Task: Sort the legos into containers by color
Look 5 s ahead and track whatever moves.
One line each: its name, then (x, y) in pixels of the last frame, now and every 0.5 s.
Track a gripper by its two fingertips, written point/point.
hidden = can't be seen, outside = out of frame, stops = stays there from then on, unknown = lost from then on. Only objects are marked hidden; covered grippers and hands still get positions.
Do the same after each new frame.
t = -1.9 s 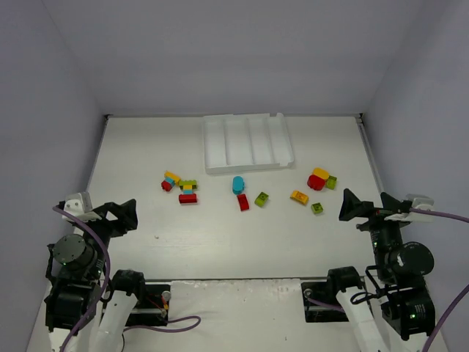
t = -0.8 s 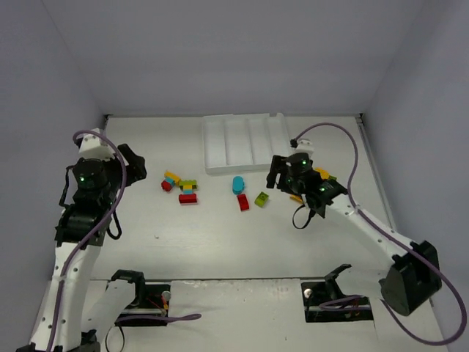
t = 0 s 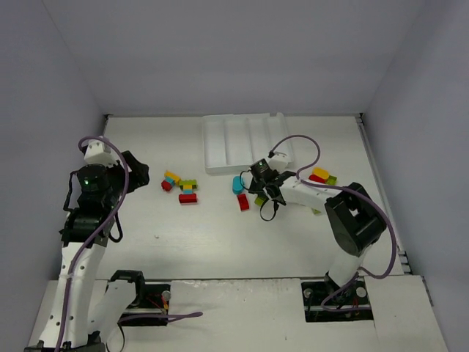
lime green brick: (262, 199) (263, 198) hidden (281, 149) (281, 149) (281, 149) (281, 149) hidden hidden hidden (281, 149)
red rectangular brick: (243, 202) (243, 202) (243, 202) (243, 202) (243, 202) hidden hidden hidden hidden (261, 150) hidden
robot's left gripper: (125, 173)/(144, 166) (128, 172)/(147, 166) (130, 172)/(149, 166) (131, 172)/(150, 165) (133, 172)/(151, 166) (133, 172)/(152, 166) stops
robot's right gripper: (259, 191)/(272, 194) (264, 192)/(270, 193) (284, 140)/(290, 140) (275, 144)/(284, 141) (263, 142)/(282, 137) (236, 202)/(254, 195) (243, 203)/(249, 201) (270, 165)/(276, 164) (261, 147)/(267, 146) (254, 148)/(269, 144) (240, 162)/(261, 159)

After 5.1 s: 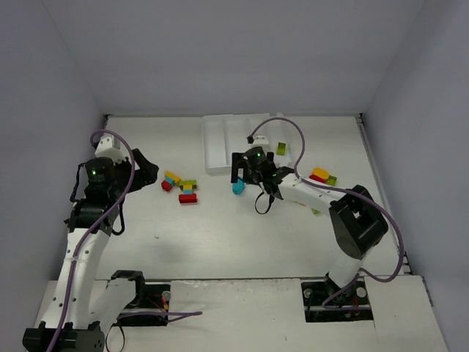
blue oval brick: (238, 185) (238, 185) (241, 183) hidden (237, 148) stops
yellow rectangular brick: (299, 197) hidden hidden (299, 197) (299, 197) (299, 197) (299, 197) (299, 197) (299, 197) (287, 203) (282, 206)
robot's right gripper: (236, 174)/(258, 174) (233, 186)/(252, 185) (239, 182)/(248, 181) (241, 131)/(250, 129) (233, 145)/(247, 141) (247, 153)/(267, 148) (292, 184)/(313, 188) (290, 189)/(311, 193) (288, 191)/(306, 194) (291, 194)/(291, 194) (273, 194)/(285, 197)

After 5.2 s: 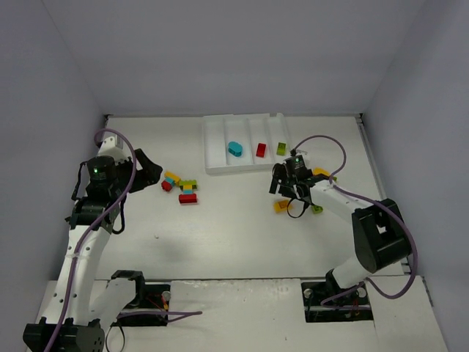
yellow rectangular brick: (282, 206) (282, 206) (283, 206) (255, 174) (230, 154) (217, 157) stops
robot's right gripper: (274, 191)/(290, 195) (278, 203)/(296, 211) (281, 202)/(294, 210) (266, 194)/(272, 196) (223, 143)/(229, 143) (211, 150)/(223, 149) (250, 151)/(264, 151) (332, 172)/(345, 179) (331, 188)/(341, 194) (326, 183)/(336, 188) (329, 184)/(334, 187)

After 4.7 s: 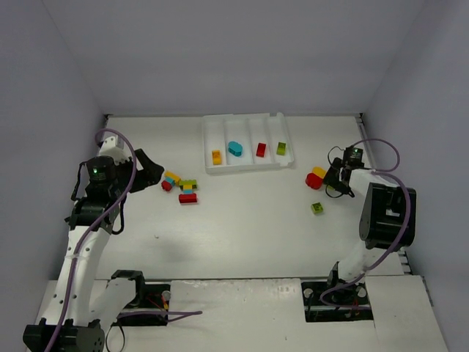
lime green brick: (331, 183) hidden hidden (276, 136) stops
lime green square brick: (317, 208) (317, 208) (317, 208) (317, 208) (317, 208) (317, 208) (313, 205) (305, 198) hidden (279, 143) (276, 144)
robot's right gripper: (326, 185)/(334, 189) (322, 170)/(328, 172) (284, 132)/(289, 133) (273, 129)/(283, 129) (285, 151)/(299, 153) (317, 189)/(333, 197) (307, 203)/(322, 209) (308, 206)/(314, 209) (293, 144)/(299, 145) (276, 142)/(282, 143) (273, 142)/(288, 142)

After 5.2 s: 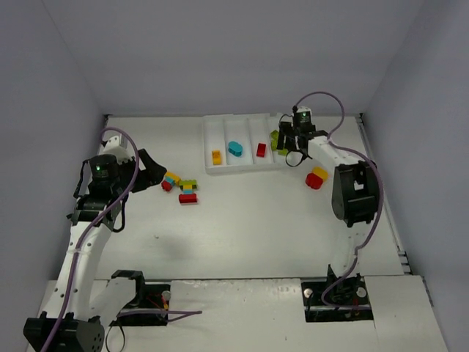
red rounded brick: (314, 181) (314, 181) (314, 181) (312, 180) (289, 171) (273, 178) (270, 180) (266, 183) (262, 187) (255, 193) (247, 173)
yellow oval brick: (320, 173) (320, 173) (320, 173) (319, 174) (295, 162) (280, 169) (274, 169) (272, 171) (270, 172) (270, 174) (284, 171)
robot's left gripper: (146, 175)/(163, 169) (146, 175)/(163, 169) (146, 175)/(163, 169) (146, 175)/(163, 169) (176, 181)/(192, 181) (241, 202)/(260, 209) (250, 187)/(270, 191) (255, 180)/(270, 184) (259, 179)/(265, 180) (247, 190)/(252, 190) (234, 164)/(239, 164)
robot's right gripper: (282, 147)/(297, 148) (313, 161)/(334, 172) (312, 172)/(331, 183) (313, 173)/(324, 180) (289, 161)/(301, 165) (269, 168)/(280, 171) (269, 165)/(278, 169) (267, 166)/(275, 170) (267, 167)/(275, 171) (266, 168)/(275, 173) (286, 163)/(298, 167)

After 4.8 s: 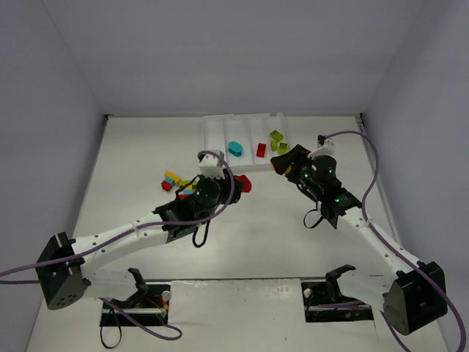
red rounded brick: (242, 183) (255, 155) (260, 136) (258, 131) (258, 131) hidden (258, 131) stops
yellow oval brick: (280, 166) (292, 178) (298, 185) (298, 186) (270, 165) (235, 142) (217, 143) (214, 145) stops
robot's left gripper: (233, 181)/(239, 181) (254, 147)/(259, 148) (257, 135)/(261, 137) (250, 131)/(264, 135) (217, 112)/(234, 114) (137, 156)/(155, 150) (139, 183)/(157, 178) (151, 186)/(170, 182) (172, 187)/(190, 185) (183, 186)/(194, 185) (186, 191)/(193, 190)
robot's right gripper: (274, 161)/(285, 166) (289, 172)/(301, 175) (285, 181)/(298, 182) (285, 181)/(297, 182) (267, 169)/(279, 167) (222, 143)/(232, 137) (207, 142)/(215, 134) (207, 146)/(219, 135) (236, 141)/(254, 131) (262, 174)/(282, 166) (264, 178)/(284, 171)

